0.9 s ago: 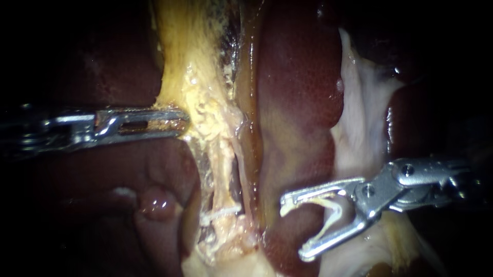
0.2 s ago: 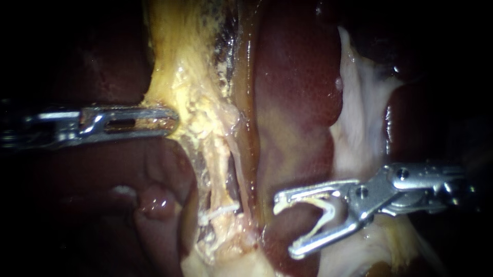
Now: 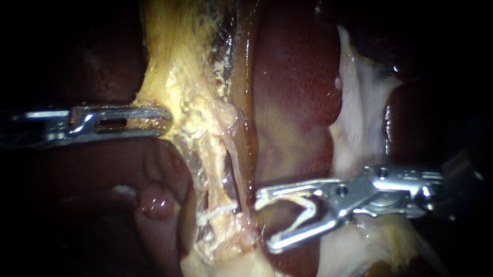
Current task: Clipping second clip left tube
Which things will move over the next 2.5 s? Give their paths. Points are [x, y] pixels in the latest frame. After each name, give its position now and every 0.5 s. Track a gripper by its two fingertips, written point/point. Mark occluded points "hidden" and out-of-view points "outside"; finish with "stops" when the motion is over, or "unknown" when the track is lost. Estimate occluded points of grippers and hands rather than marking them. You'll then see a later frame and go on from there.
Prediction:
white surgical clip: [292, 214] [257, 202] [247, 192] [242, 190] [226, 200] [216, 213]
right gripper: [257, 194]/[270, 247] [230, 185]/[235, 229] [223, 175]/[226, 216] [219, 174]/[219, 215] [208, 186]/[202, 227] [195, 202]/[196, 241]

